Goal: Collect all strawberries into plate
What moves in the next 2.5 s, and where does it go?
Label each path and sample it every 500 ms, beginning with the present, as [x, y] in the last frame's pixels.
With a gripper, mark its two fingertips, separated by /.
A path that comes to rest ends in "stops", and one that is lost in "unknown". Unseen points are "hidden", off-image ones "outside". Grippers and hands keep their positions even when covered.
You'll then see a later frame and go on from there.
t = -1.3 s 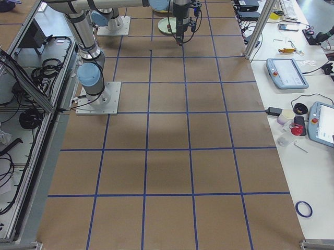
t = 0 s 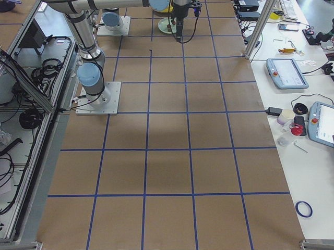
robot's left gripper: [173, 18]/[171, 22] [177, 9]/[176, 16] outside/[184, 3] outside outside outside

